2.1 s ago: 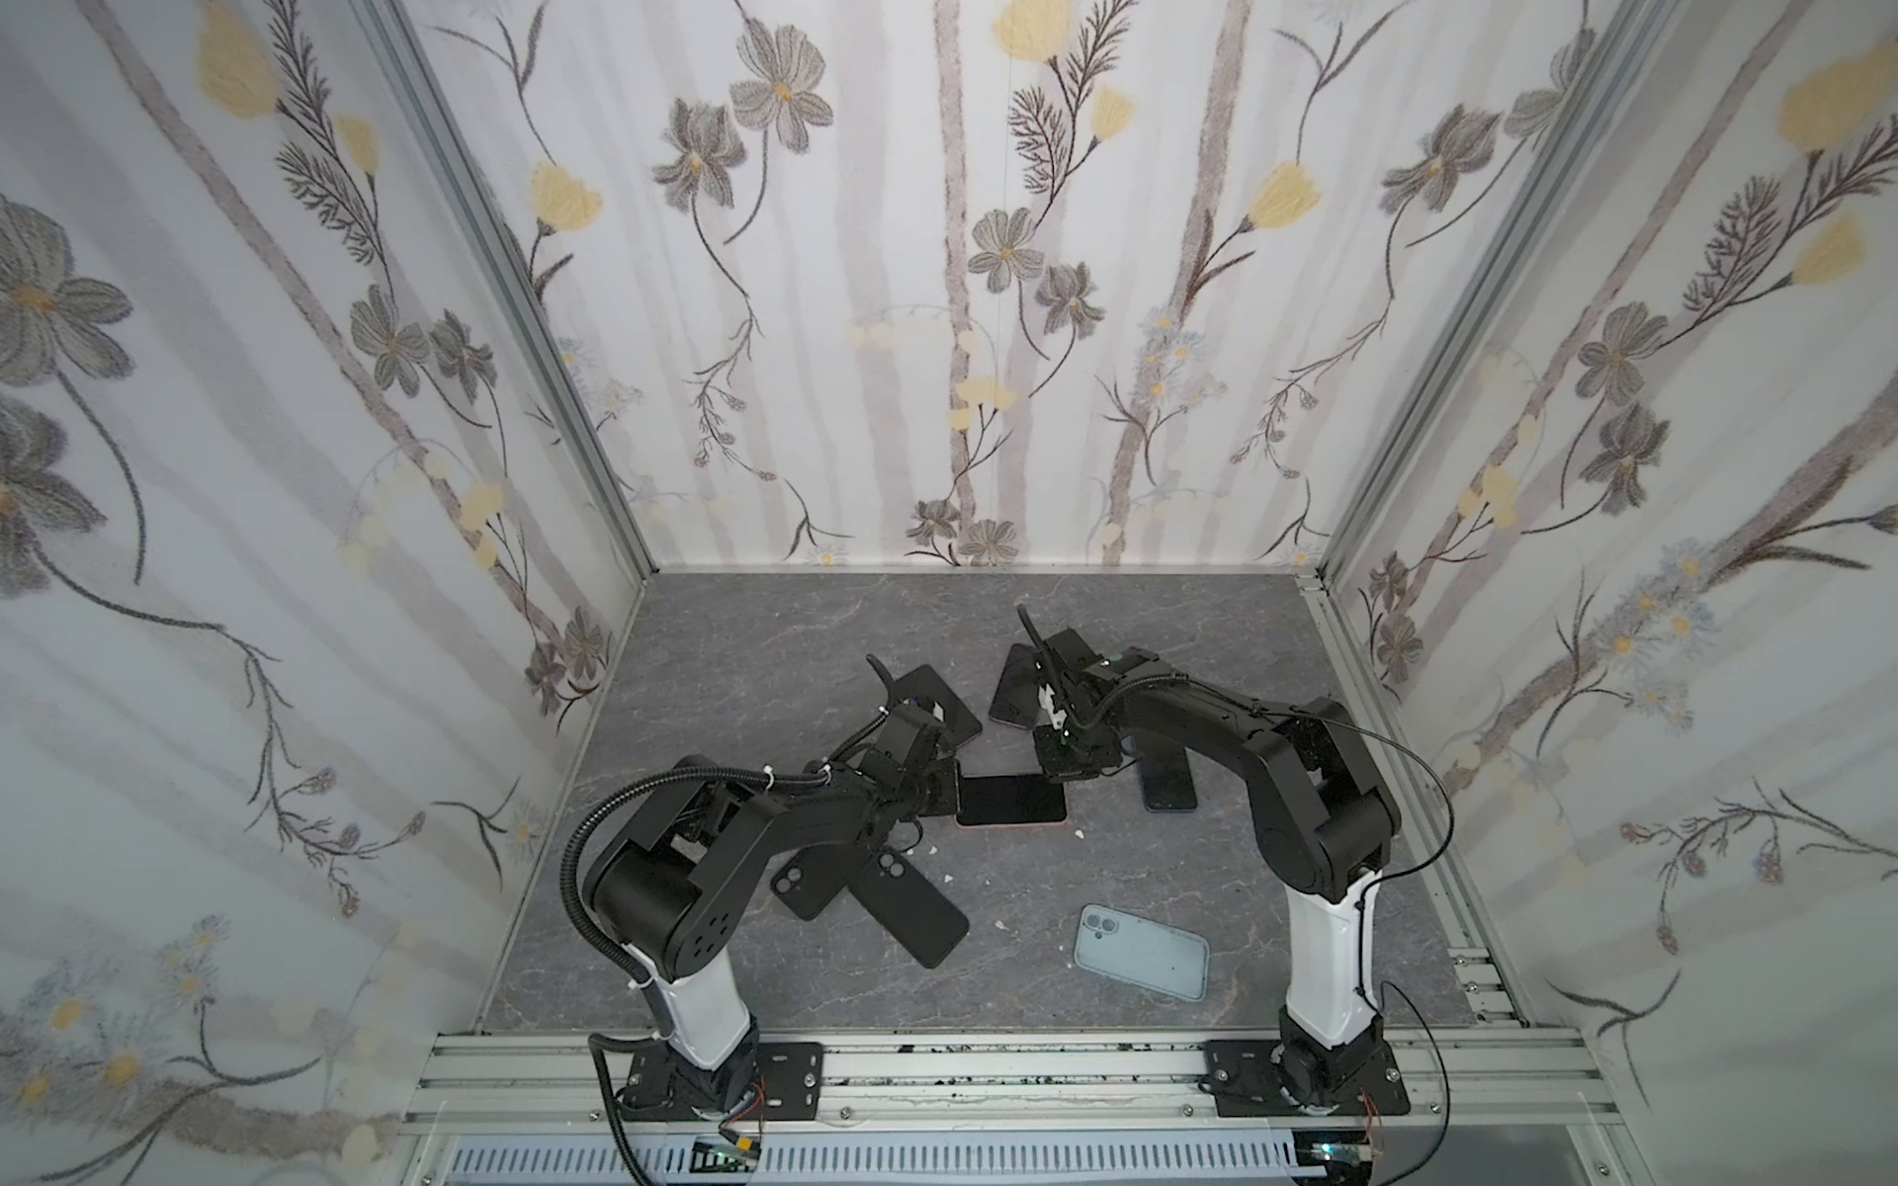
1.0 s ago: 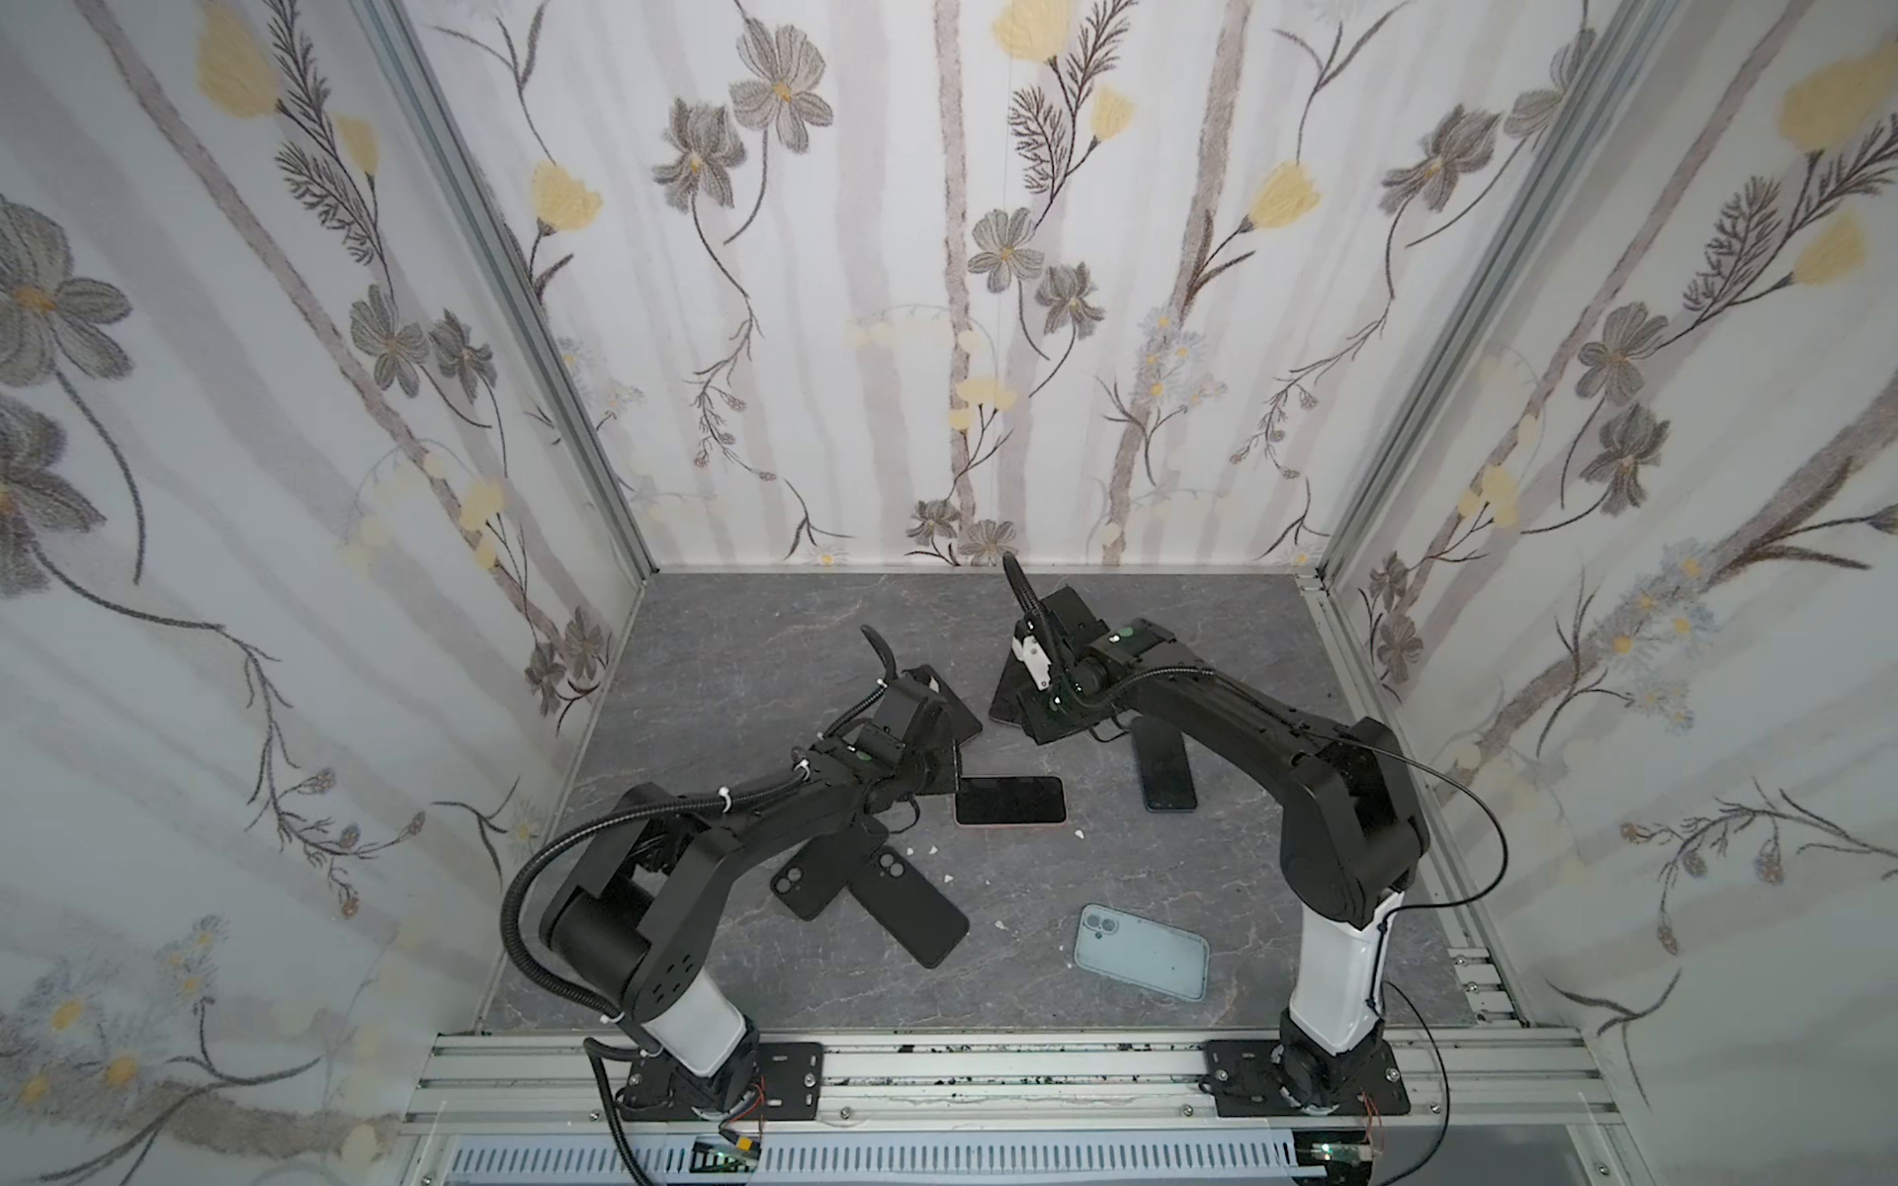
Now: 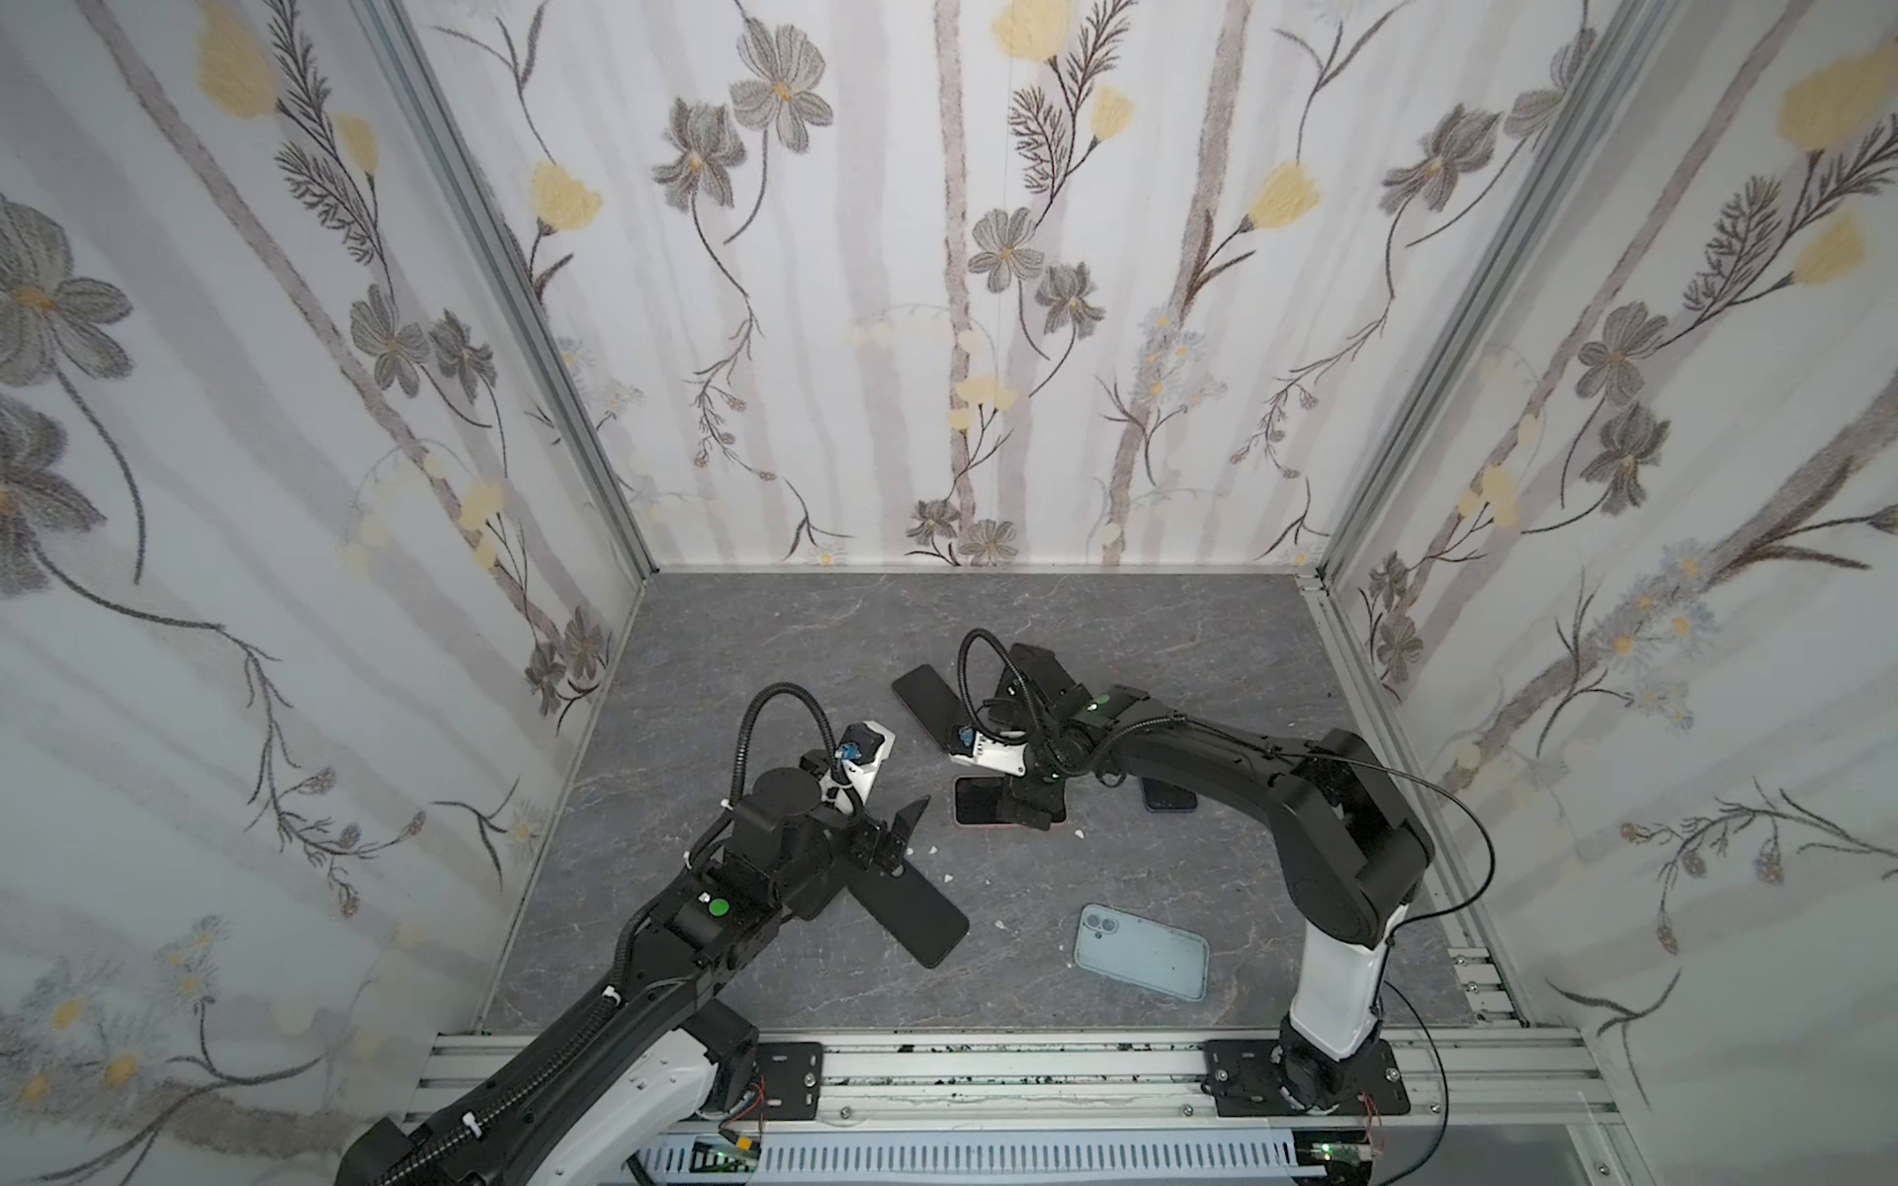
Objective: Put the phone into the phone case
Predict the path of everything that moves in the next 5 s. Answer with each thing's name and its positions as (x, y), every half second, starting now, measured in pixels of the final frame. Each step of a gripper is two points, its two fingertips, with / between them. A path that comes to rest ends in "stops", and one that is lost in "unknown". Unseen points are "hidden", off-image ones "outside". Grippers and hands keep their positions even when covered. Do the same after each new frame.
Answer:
phone in pink case: (1011, 798) (1011, 798) (1017, 794) (1051, 761) (1118, 664) (1133, 652) stops
left gripper: (881, 801)/(928, 798) (887, 804)/(934, 801) (886, 802)/(932, 802) (881, 796)/(924, 792) (881, 786)/(919, 780) (869, 773)/(904, 768) (868, 766)/(901, 760) (866, 752)/(896, 749) (958, 869)/(943, 916) (985, 879)/(970, 927) (1011, 889)/(996, 937)
right gripper: (1014, 824)/(1023, 777) (1012, 827)/(1018, 777) (1018, 820)/(1026, 773) (1043, 779)/(1065, 742) (1100, 673)/(1139, 655) (1109, 658)/(1151, 643) (1104, 652)/(1157, 638) (1110, 618)/(1154, 608) (1118, 735)/(1121, 700) (1133, 768)/(1133, 728) (1148, 800)/(1145, 756)

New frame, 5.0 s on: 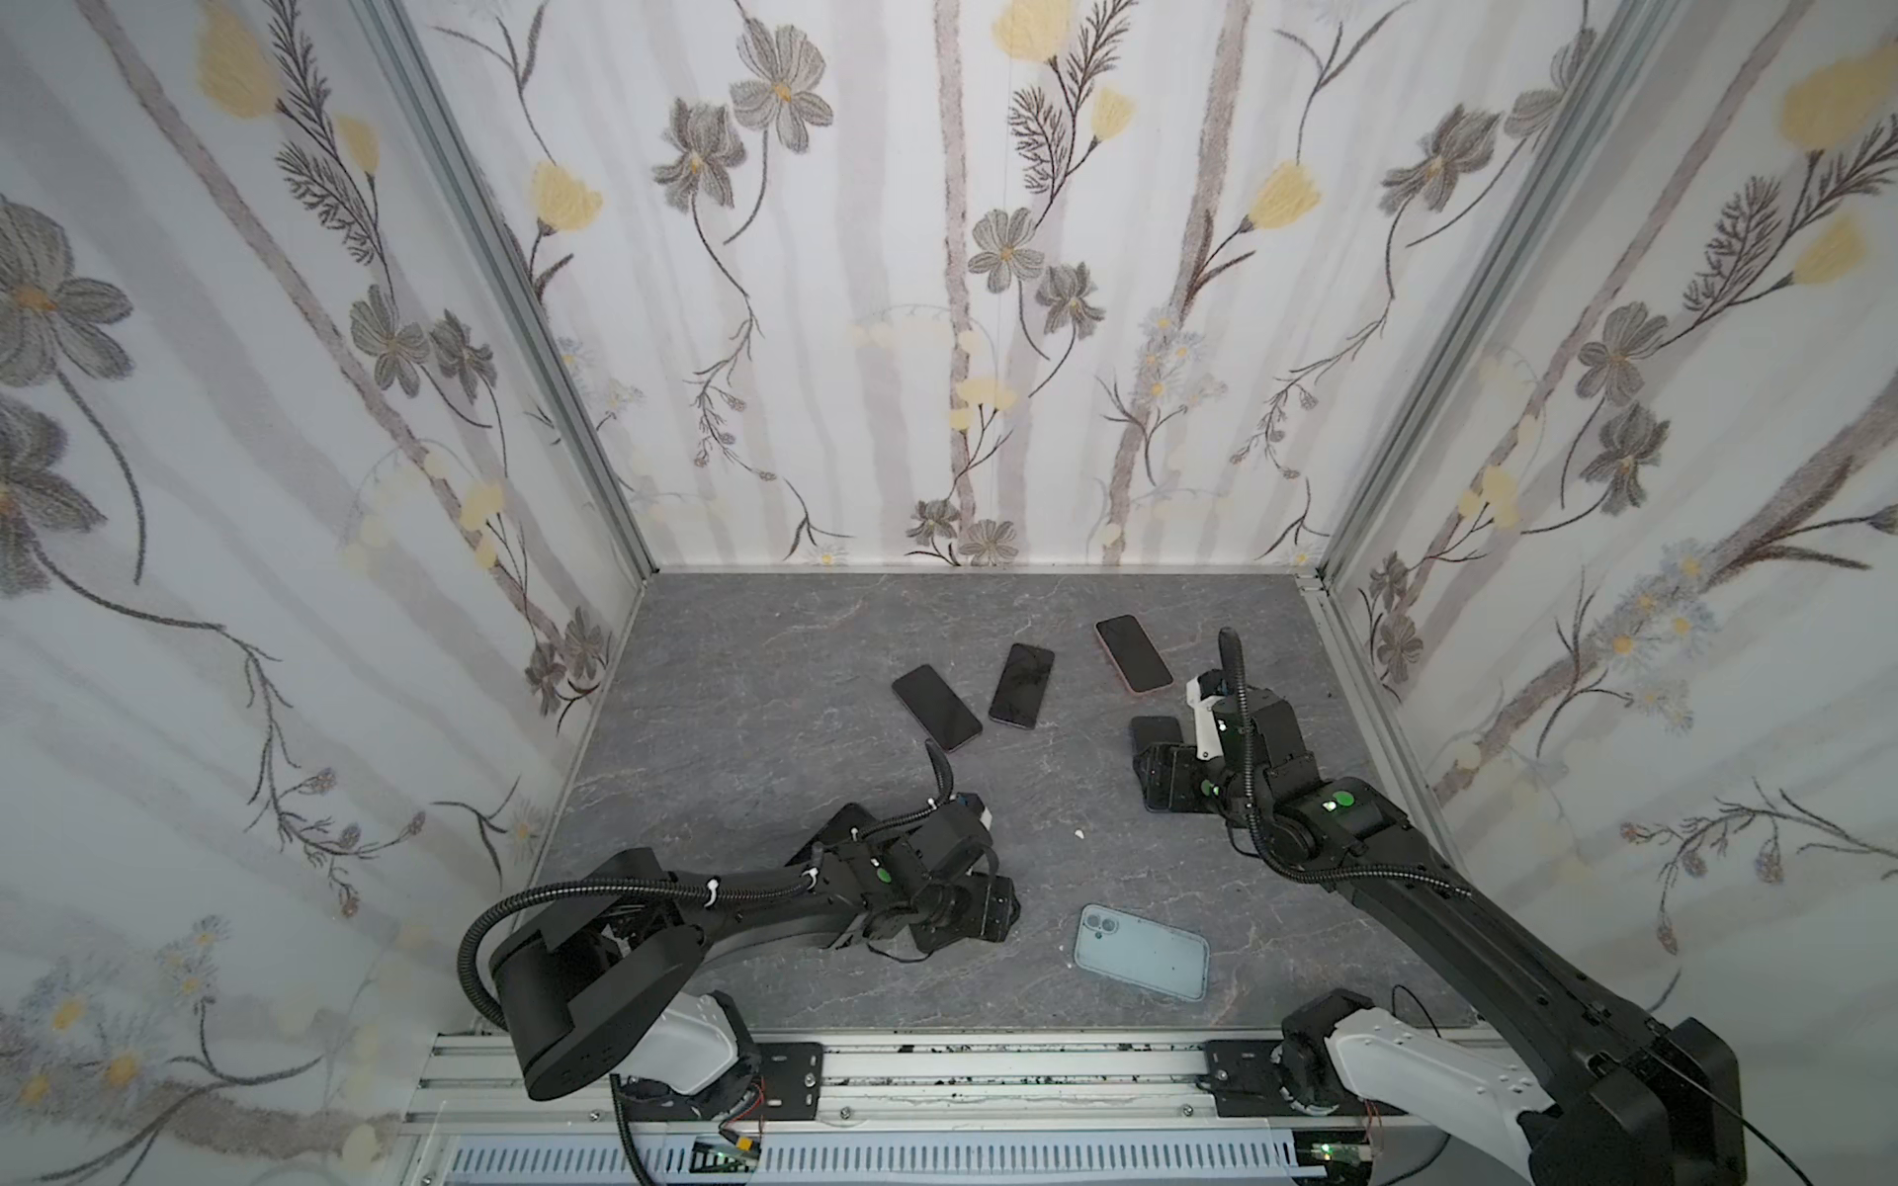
black phone case: (910, 898) (916, 891) (923, 894) (932, 911) (935, 913) (938, 912) (942, 909) (954, 893) (972, 868) (990, 844) (993, 839)
left gripper: (1011, 889)/(996, 937) (1009, 867)/(998, 913) (1002, 872)/(989, 918) (992, 908)/(967, 958) (997, 914)/(968, 961) (1001, 915)/(973, 960) (1006, 910)/(977, 956) (1023, 881)/(998, 925) (1049, 836)/(1029, 875) (1074, 792)/(1061, 825) (1024, 732)/(1017, 771)

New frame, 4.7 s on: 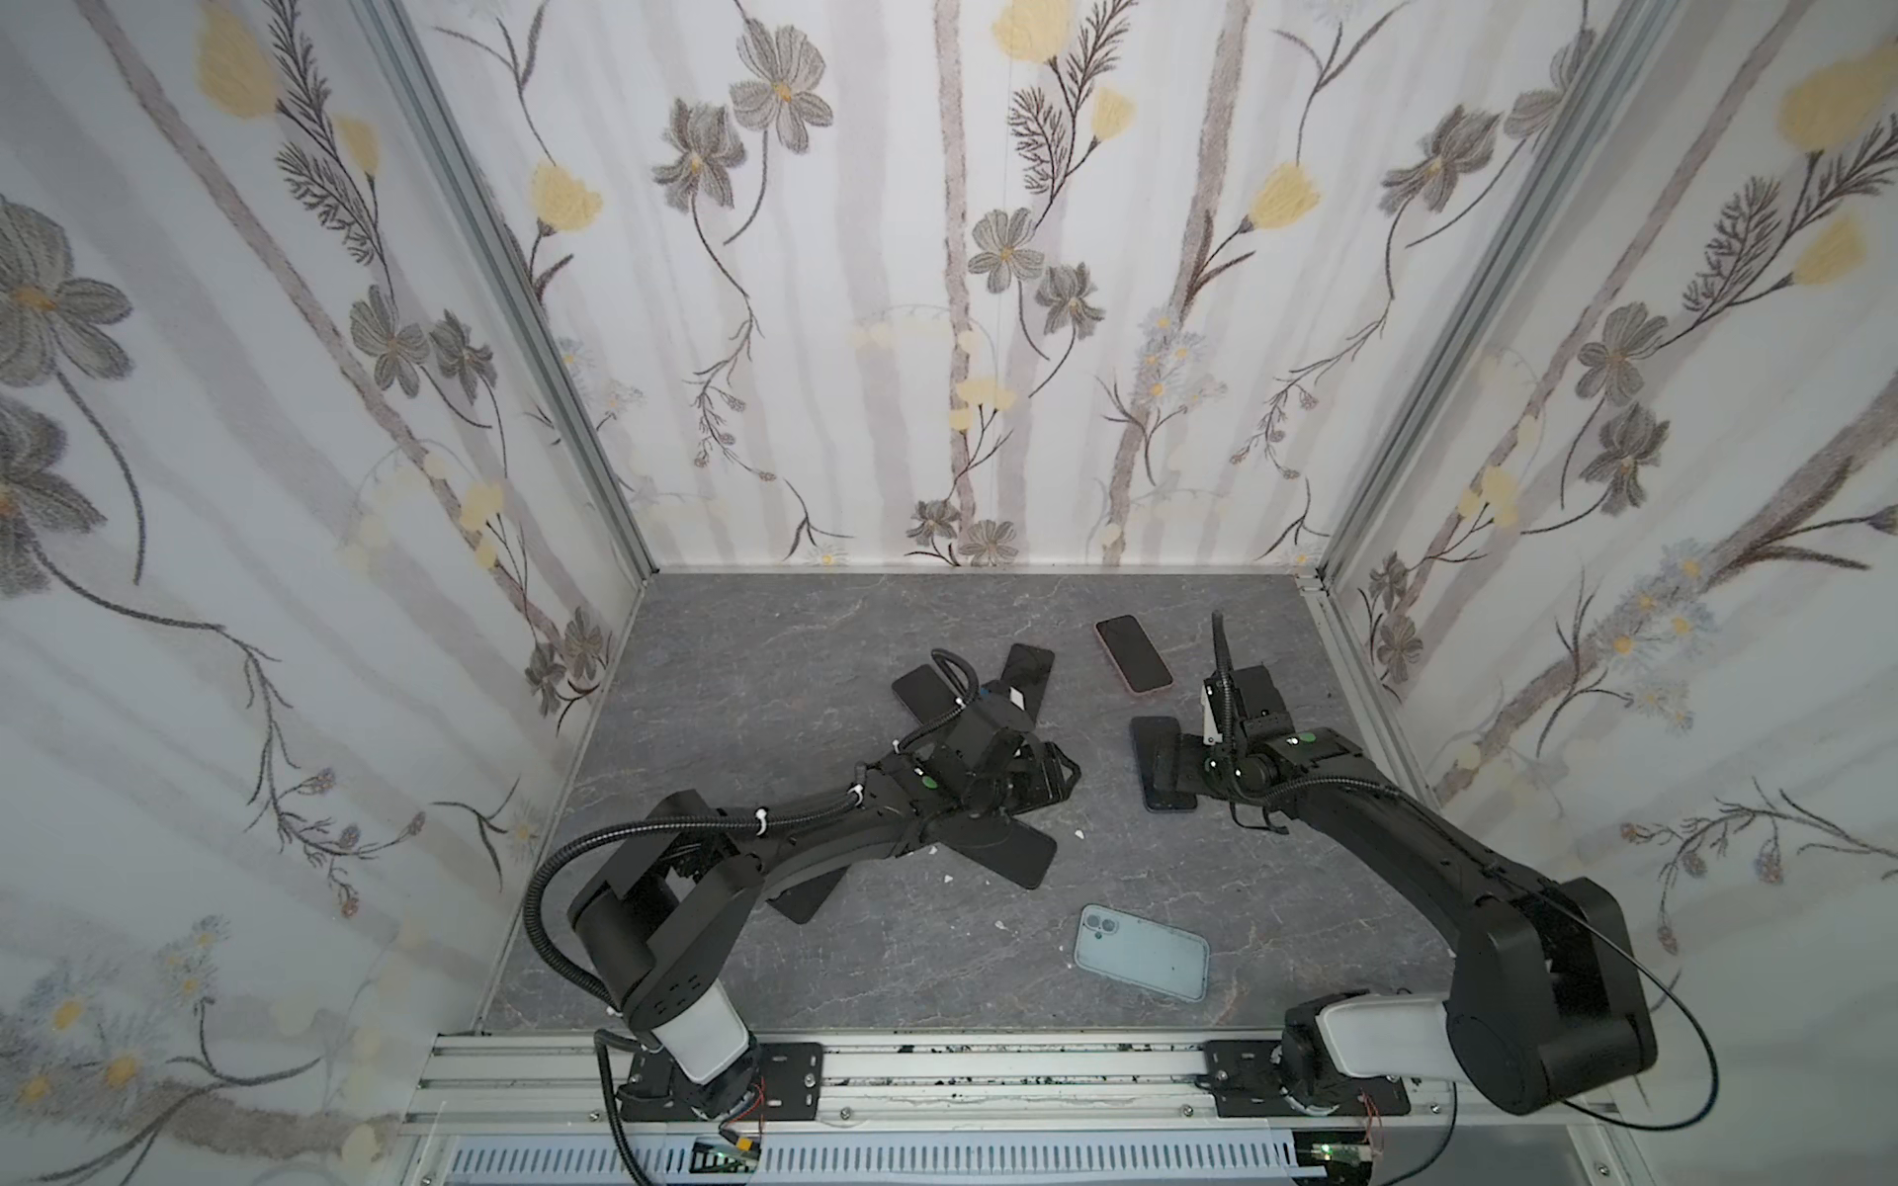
dark smartphone: (1163, 762) (1163, 762) (1163, 762) (1155, 762) (1151, 762) (1145, 768) (1133, 804) (1115, 786) (1075, 790) (1055, 790) (1033, 755)
left gripper: (1071, 762)/(1062, 798) (993, 712)/(988, 753) (971, 724)/(960, 765) (957, 731)/(948, 773) (953, 732)/(944, 776) (952, 732)/(943, 777) (976, 726)/(964, 768) (1014, 720)/(1002, 759) (1021, 729)/(1009, 763) (1021, 738)/(1008, 769) (999, 718)/(988, 744)
right gripper: (1177, 786)/(1174, 744) (1130, 780)/(1133, 732) (1122, 767)/(1180, 755) (1121, 760)/(1182, 752) (1121, 757)/(1178, 748) (1115, 762)/(1171, 750) (1106, 795)/(1154, 780) (1088, 783)/(1139, 768) (1057, 795)/(1101, 779) (1040, 799)/(1082, 781) (1033, 774)/(1069, 755)

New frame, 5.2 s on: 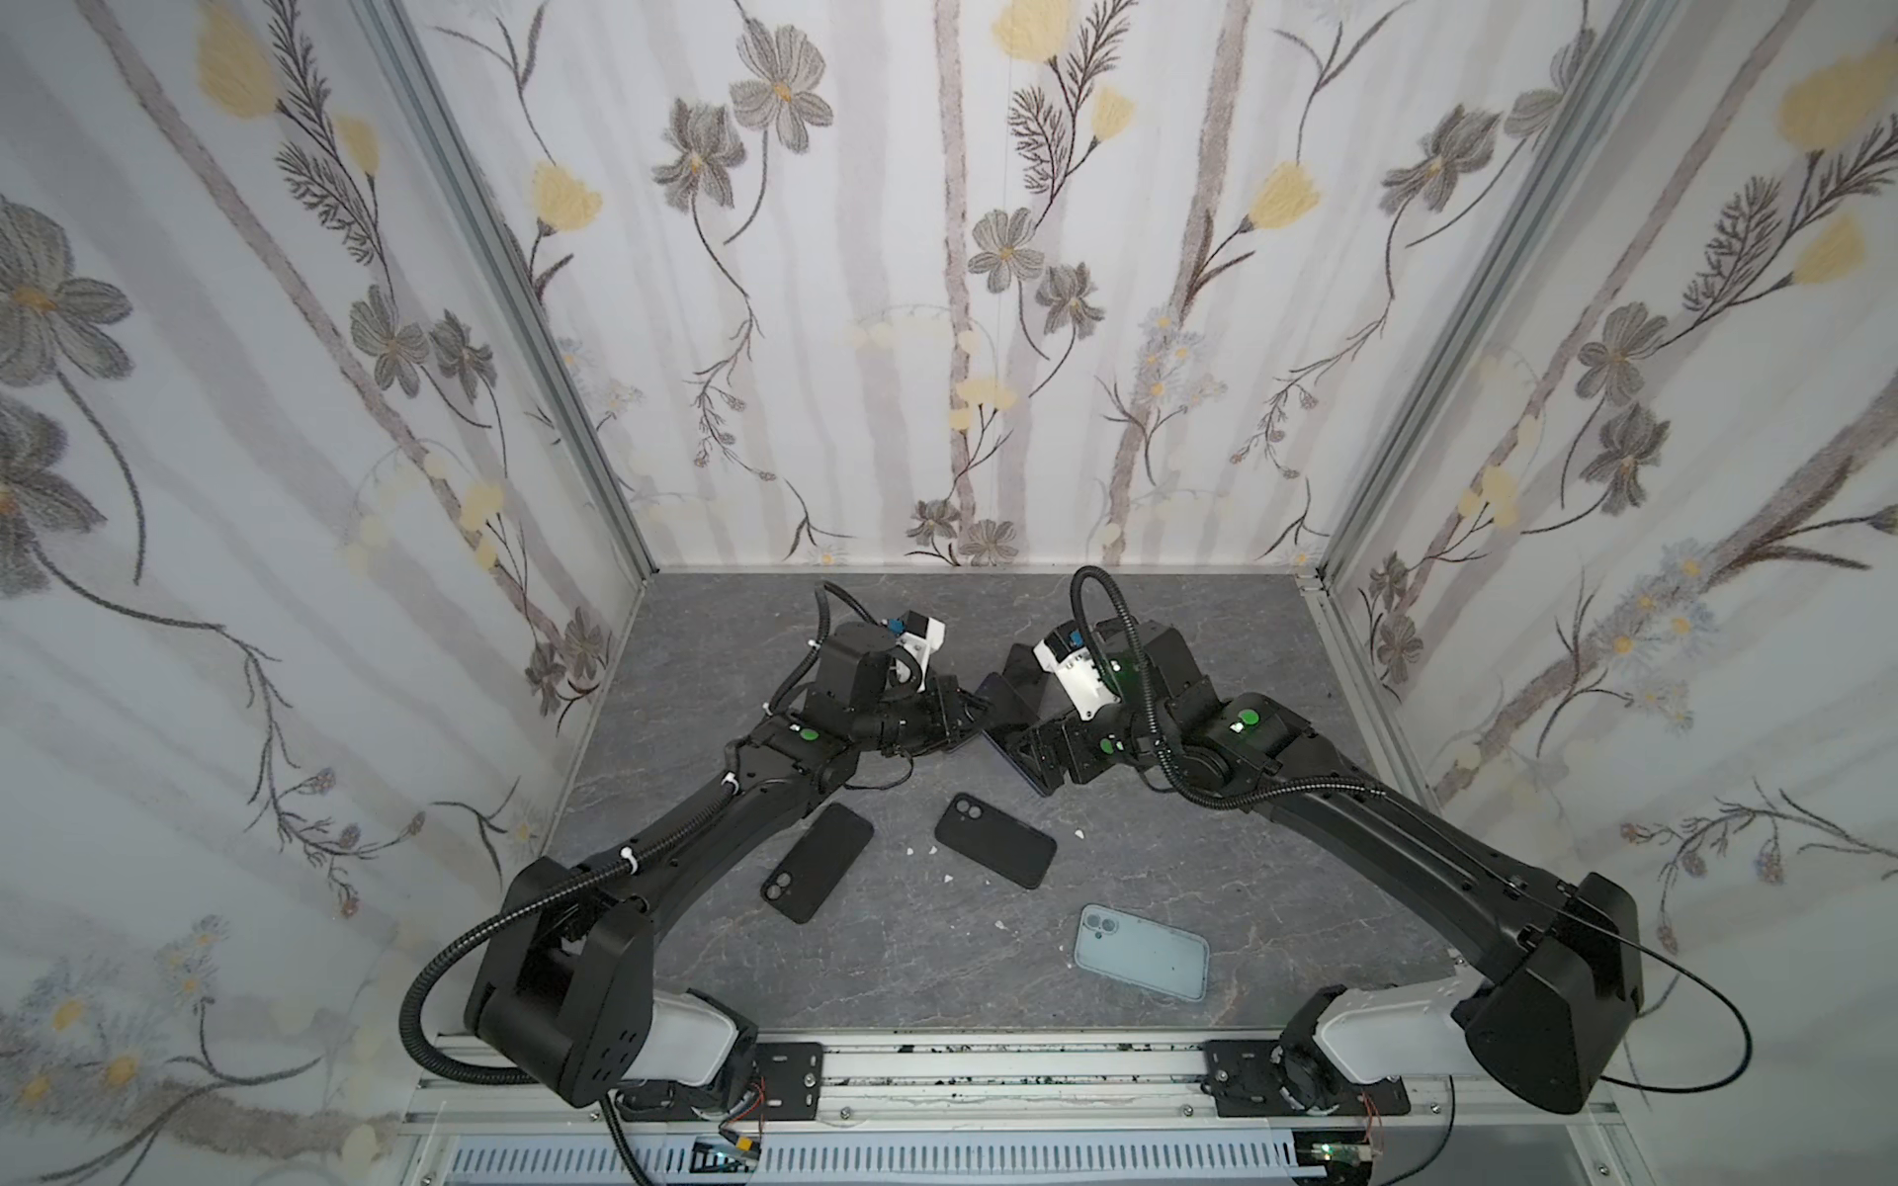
dark smartphone: (1020, 732) (956, 626) (950, 605) (961, 619) (977, 639) (993, 656) (1016, 688) (1055, 776) (1035, 833) (1022, 834) (1016, 837)
left gripper: (985, 703)/(976, 726) (911, 621)/(914, 637) (896, 602)/(902, 615) (903, 614)/(909, 626) (911, 622)/(917, 634) (903, 619)/(908, 631) (894, 626)/(900, 642) (897, 678)/(900, 710) (932, 740)/(934, 769) (952, 763)/(948, 790) (967, 784)/(958, 812)
right gripper: (1029, 759)/(1062, 738) (1031, 715)/(1027, 686) (1030, 684)/(1027, 664) (1020, 669)/(1020, 654) (1012, 662)/(1012, 647) (1026, 676)/(1028, 662) (1046, 707)/(1049, 691) (1069, 796)/(1075, 777) (1040, 849)/(1046, 828) stops

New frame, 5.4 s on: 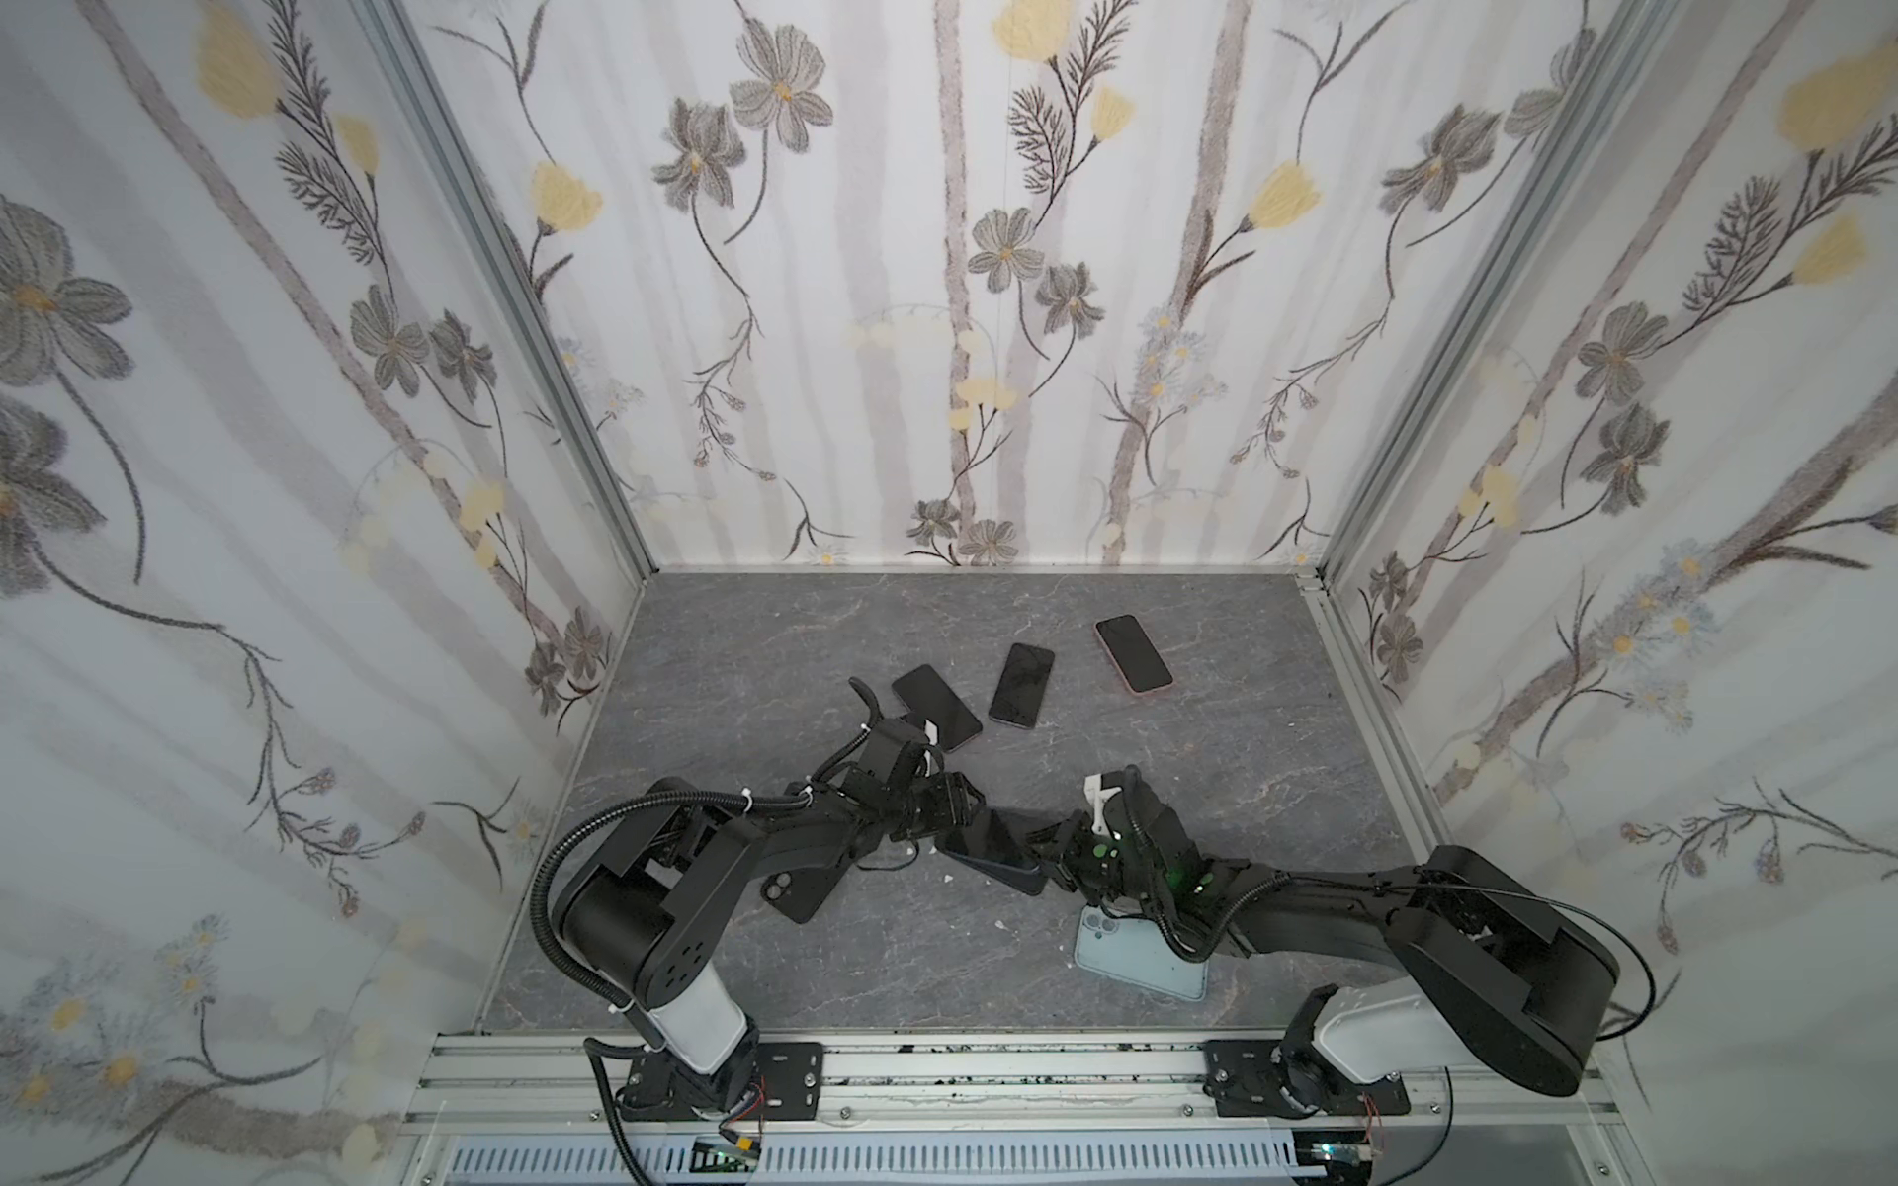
left gripper: (979, 801)/(967, 830) (984, 811)/(975, 841) (976, 804)/(967, 833) (967, 809)/(961, 842) (969, 812)/(963, 845) (958, 815)/(952, 845) (952, 827)/(949, 860) stops
right gripper: (1032, 851)/(1038, 830) (1048, 851)/(1054, 830) (1053, 848)/(1059, 824) (1065, 860)/(1068, 833) (1078, 870)/(1083, 846) (1062, 872)/(1068, 848) (1059, 869)/(1065, 845) (1072, 867)/(1076, 842) (1081, 868)/(1084, 841) (1069, 871)/(1072, 844) (1062, 866)/(1065, 839)

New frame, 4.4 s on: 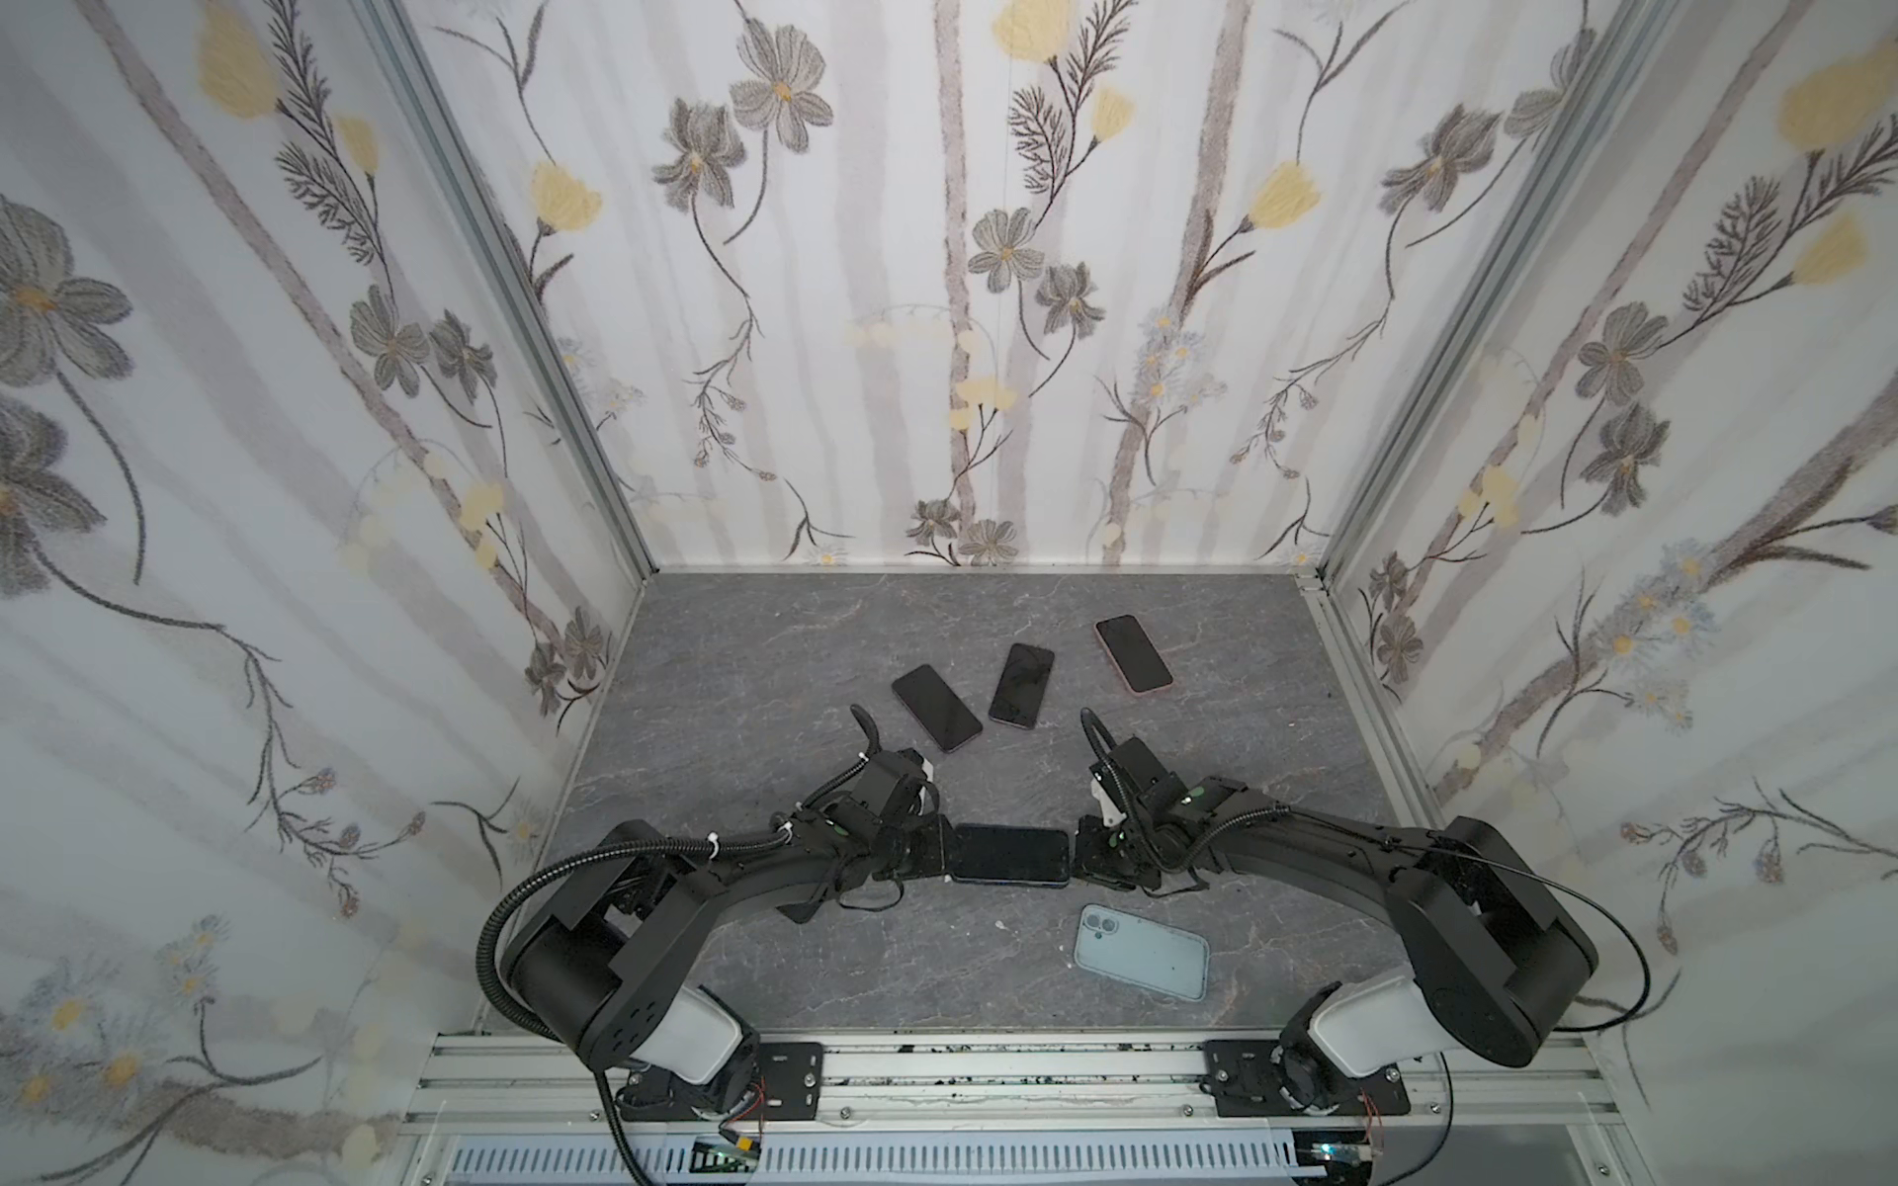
right gripper: (1071, 872)/(1074, 845) (1062, 866)/(1065, 839) (1062, 867)/(1065, 839) (1059, 869)/(1062, 839) (1049, 869)/(1052, 837) (1049, 869)/(1052, 836) (1051, 869)/(1054, 836) (1053, 863)/(1056, 830) (1056, 851)/(1058, 818) (1067, 839)/(1067, 807) (1078, 829)/(1078, 796)

